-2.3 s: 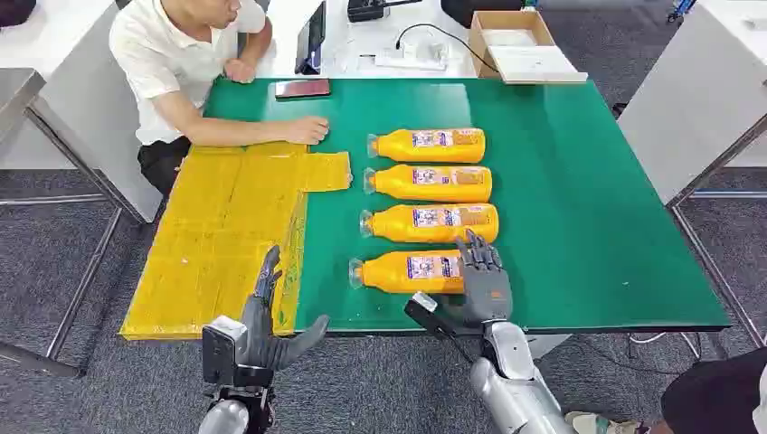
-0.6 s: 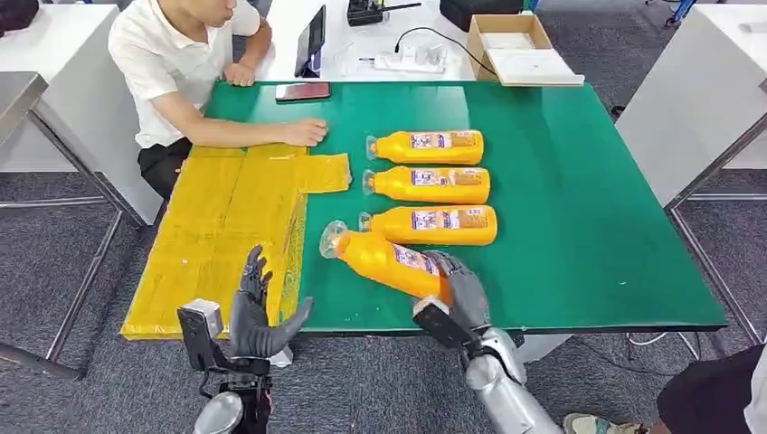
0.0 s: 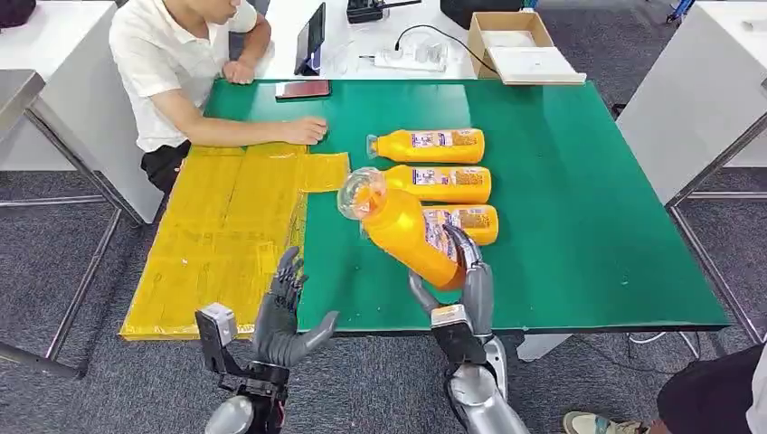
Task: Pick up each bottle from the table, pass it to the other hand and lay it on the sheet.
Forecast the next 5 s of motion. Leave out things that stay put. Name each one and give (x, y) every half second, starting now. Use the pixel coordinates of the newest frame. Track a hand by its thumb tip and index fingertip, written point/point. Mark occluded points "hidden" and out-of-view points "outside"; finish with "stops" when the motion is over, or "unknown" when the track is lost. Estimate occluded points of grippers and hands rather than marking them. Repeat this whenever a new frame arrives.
orange detergent bottle: (407, 233) (332, 260) (271, 297) (239, 279) (219, 264) (245, 262) (257, 255) (256, 250) (262, 254) (259, 255) (256, 256)
orange detergent bottle: (433, 223) (433, 223) (433, 223) (433, 223) (433, 223) (433, 223) (433, 223) (433, 223) (435, 229) (440, 245) (445, 260)
left robot hand: (336, 313)/(296, 248) (354, 327)/(309, 259) (336, 311)/(300, 246) (301, 289)/(268, 243) (272, 275)/(245, 240) (264, 287)/(252, 235) (257, 287)/(253, 230) (257, 277)/(255, 222) (260, 277)/(251, 211) (256, 264)/(213, 196) (253, 252)/(175, 181)
right robot hand: (411, 273)/(446, 225) (357, 299)/(374, 243) (318, 337)/(314, 272) (309, 350)/(318, 279) (311, 359)/(330, 282) (357, 347)/(372, 273) (385, 338)/(396, 266) (383, 334)/(391, 265) (383, 332)/(392, 266) (392, 333)/(403, 266) (400, 334)/(414, 266)
human hand (seated person's right) on the left: (319, 119)/(326, 127) (321, 119)/(328, 127) (321, 119)/(328, 127) (321, 119)/(328, 127) (320, 119)/(327, 127) (319, 119)/(326, 127) (319, 120)/(326, 128) (321, 122)/(328, 130) (326, 144)/(337, 151) (328, 197)/(349, 198) (331, 249)/(361, 245)
second person's hand: outside outside outside outside outside outside (729, 277)/(699, 288) (757, 272)/(732, 281) outside outside outside

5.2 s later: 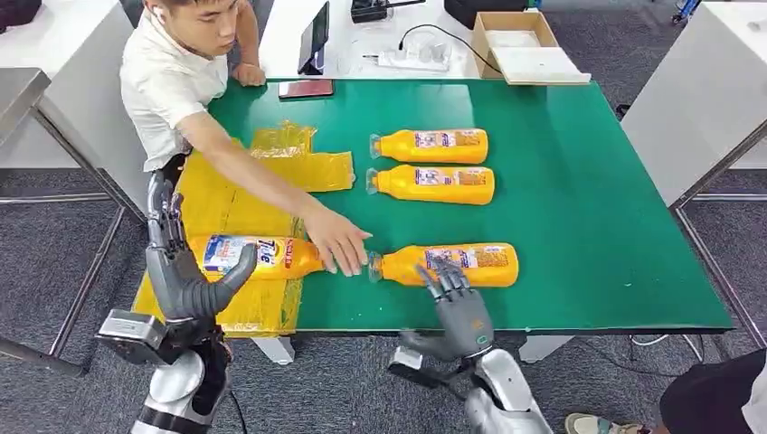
orange detergent bottle: (255, 257) (262, 175) (266, 135) stops
orange detergent bottle: (447, 266) (447, 266) (446, 265) (434, 261) (427, 251) (423, 241) (408, 239) (346, 266) (297, 281) (268, 283) (254, 276)
orange detergent bottle: (431, 183) (431, 183) (431, 183) (431, 183) (431, 183) (431, 183) (431, 183) (431, 183) (431, 183) (432, 196) (434, 229)
left robot hand: (252, 247)/(159, 175) (272, 269)/(179, 190) (279, 275)/(191, 193) (288, 266)/(204, 180) (290, 261)/(210, 175) (297, 271)/(236, 206) (308, 282)/(263, 231) (332, 300)/(293, 234) (332, 301)/(297, 234) (312, 294)/(279, 234) (288, 293)/(252, 238)
right robot hand: (404, 334)/(418, 266) (466, 303)/(475, 242) (482, 290)/(491, 231) (455, 285)/(464, 228) (451, 273)/(458, 233) (442, 277)/(460, 234) (425, 285)/(450, 238) (375, 306)/(393, 253) (334, 323)/(347, 264) (329, 334)/(339, 271) (368, 339)/(379, 273)
human hand (seated person's right) on the left: (332, 270)/(366, 264) (271, 186)/(306, 175) (266, 143)/(296, 134) (272, 173)/(278, 181) (270, 171)/(276, 180) (271, 172)/(277, 181) (272, 172)/(278, 181) (273, 172)/(279, 180) (271, 171)/(277, 180) (286, 187)/(296, 193) (327, 226)/(348, 224)
second person's hand: outside outside (762, 129)/(736, 139) (748, 174)/(721, 163) (757, 165)/(729, 162) outside outside outside outside outside outside

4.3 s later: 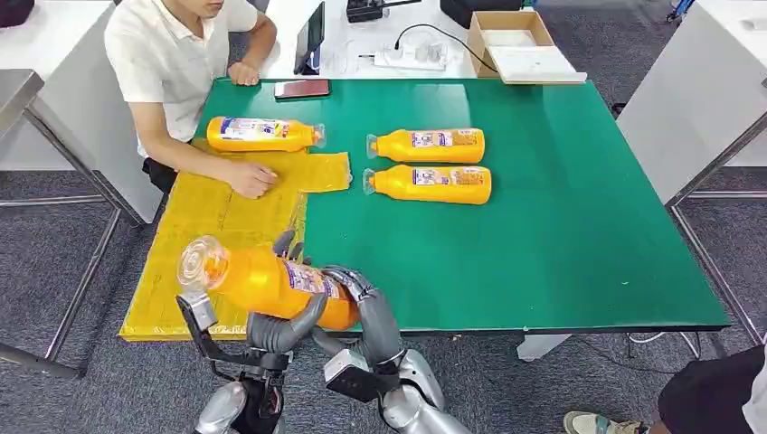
orange detergent bottle: (273, 285) (259, 279) (246, 272) (240, 267) (236, 264) (242, 254) (253, 256) (255, 257) (255, 229) (251, 192) (248, 169)
orange detergent bottle: (431, 183) (433, 216) (435, 248) (433, 261) stops
left robot hand: (322, 295)/(290, 233) (297, 294)/(263, 236) (273, 292)/(236, 240) (246, 301)/(243, 236) (249, 293)/(244, 237) (259, 273)/(253, 225) (286, 280)/(275, 217) (292, 270)/(261, 203) (284, 252)/(226, 183) (273, 262)/(197, 192) (273, 269)/(187, 197)
right robot hand: (314, 332)/(324, 270) (353, 337)/(363, 272) (391, 341)/(403, 274) (434, 333)/(449, 258) (435, 320)/(448, 253) (427, 318)/(437, 254) (426, 317)/(434, 254) (426, 319)/(436, 257) (422, 324)/(444, 261) (451, 307)/(478, 246) (475, 292)/(500, 232)
human hand (seated person's right) on the left: (270, 171)/(276, 180) (311, 211)/(327, 212) (352, 250)/(379, 243) (376, 236)/(406, 228) (298, 152)/(304, 161) (278, 167)/(284, 175) (278, 167)/(284, 175) (219, 218)/(246, 209) (192, 227)/(217, 214) (191, 194)/(218, 180) (181, 156)/(196, 163)
second person's hand: outside outside outside (724, 283)/(693, 291) (700, 288)/(666, 300) (750, 255)/(725, 265) outside outside outside outside (765, 117)/(751, 121)

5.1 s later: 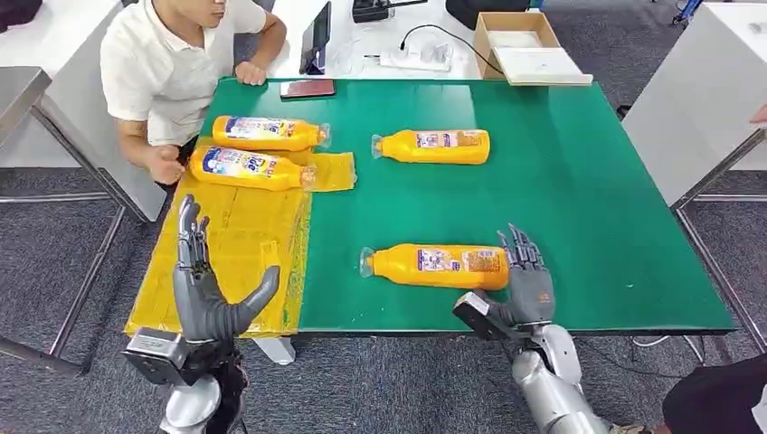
orange detergent bottle: (436, 266) (436, 264) (437, 253) (433, 248) (430, 244) (423, 245) (375, 260) (350, 275) (324, 290) (309, 289) (299, 284)
orange detergent bottle: (429, 146) (429, 146) (429, 146) (429, 146) (429, 146) (429, 146) (429, 146) (430, 147) (430, 147) (435, 152) (440, 161)
left robot hand: (276, 267)/(189, 195) (298, 257)/(223, 186) (311, 261)/(246, 187) (324, 264)/(268, 190) (315, 268)/(259, 200) (333, 299)/(289, 224) (356, 319)/(313, 246) (355, 314)/(314, 240) (355, 309)/(316, 234) (346, 301)/(315, 245) (336, 292)/(313, 251)
right robot hand: (476, 291)/(499, 231) (463, 294)/(475, 235) (469, 275)/(483, 228) (464, 270)/(475, 234) (438, 281)/(459, 238) (423, 282)/(451, 235) (387, 299)/(407, 247) (366, 311)/(380, 257) (345, 324)/(352, 268) (332, 325)/(339, 269) (321, 329)/(336, 266)
human hand (seated person's right) on the left: (175, 149)/(183, 167) (182, 171)/(186, 187) (180, 175)/(183, 191) (179, 177)/(182, 192) (177, 175)/(180, 189) (176, 163)/(183, 177) (285, 128)/(307, 120) (324, 138)/(342, 132) (363, 147)/(378, 145) (373, 156)/(389, 152) (377, 171)/(399, 160)
second person's hand: (765, 117)/(751, 121) (762, 161)/(726, 152) (746, 164)/(718, 156) (761, 132)/(751, 124) outside outside outside outside outside outside outside

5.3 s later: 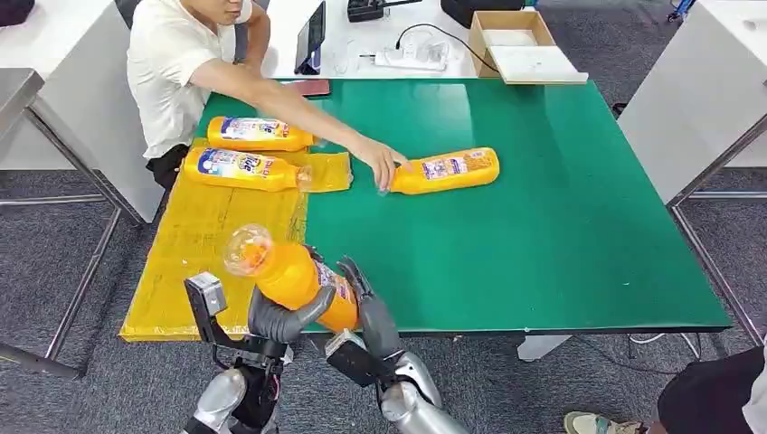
orange detergent bottle: (296, 281) (211, 255) (212, 247) (233, 260) (246, 257) (260, 264) (260, 264) (260, 264) (260, 264) (260, 262) (250, 228)
orange detergent bottle: (441, 171) (439, 255) (435, 272) (433, 275) (433, 275) (433, 275) (433, 275) (433, 274) (433, 270) (432, 270) (429, 266)
left robot hand: (331, 288)/(310, 247) (243, 267)/(187, 237) (242, 263)/(198, 227) (260, 285)/(259, 232) (278, 280)/(283, 228) (313, 299)/(315, 237) (303, 254)/(242, 185) (275, 256)/(189, 191) (283, 274)/(200, 201) (296, 275)/(221, 200) (310, 276)/(242, 199)
right robot hand: (314, 337)/(339, 263) (457, 307)/(490, 260) (489, 308)/(514, 259) (467, 309)/(492, 255) (459, 310)/(480, 257) (457, 309)/(477, 259) (423, 311)/(464, 257) (419, 314)/(447, 248) (475, 295)/(498, 237) (467, 295)/(485, 237) (461, 290)/(474, 232)
human hand (seated person's right) on the left: (380, 186)/(410, 165) (363, 254)/(401, 240) (341, 233)/(376, 225) (269, 82)/(276, 95) (233, 94)/(239, 107) (235, 95)/(241, 108) (235, 92)/(241, 106) (234, 92)/(240, 106) (214, 95)/(220, 109) (183, 200)/(202, 195) (184, 233)/(210, 214)
second person's hand: outside outside outside (738, 260)/(711, 269) outside outside outside outside outside (765, 139)/(748, 140) (765, 161)/(741, 153)

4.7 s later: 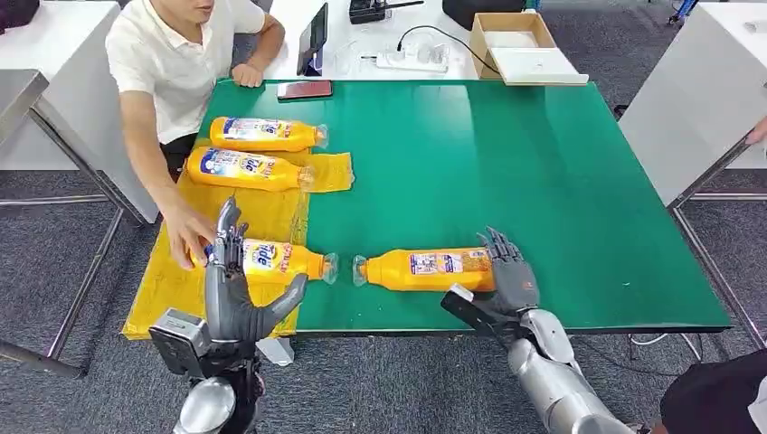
orange detergent bottle: (260, 261) (243, 205) (246, 200) (249, 194) stops
orange detergent bottle: (431, 270) (427, 264) (421, 264) (416, 264) (416, 252) (377, 249) (326, 271) (294, 290) (285, 294) (279, 291) (259, 276)
left robot hand: (303, 275)/(231, 198) (314, 277)/(249, 199) (306, 277)/(238, 206) (298, 277)/(227, 212) (317, 305)/(263, 237) (342, 330)/(303, 254) (342, 327)/(299, 255) (332, 319)/(304, 245) (322, 311)/(310, 259) (316, 308)/(299, 261) (295, 294)/(264, 250)
right robot hand: (464, 295)/(479, 234) (459, 287)/(470, 231) (455, 293)/(466, 242) (452, 300)/(462, 252) (438, 297)/(462, 251) (397, 299)/(427, 247) (357, 315)/(381, 258) (329, 333)/(348, 273) (321, 338)/(334, 276) (331, 337)/(349, 273) (395, 324)/(434, 255)
human hand (seated person's right) on the left: (186, 266)/(212, 248) (182, 211)/(209, 192) (195, 206)/(224, 188) (208, 201)/(239, 184) (231, 121)/(249, 120) (242, 60)/(252, 71) (246, 60)/(256, 71) stops
second person's hand: (765, 139)/(748, 140) (765, 175)/(736, 162) outside outside outside outside outside outside outside outside outside

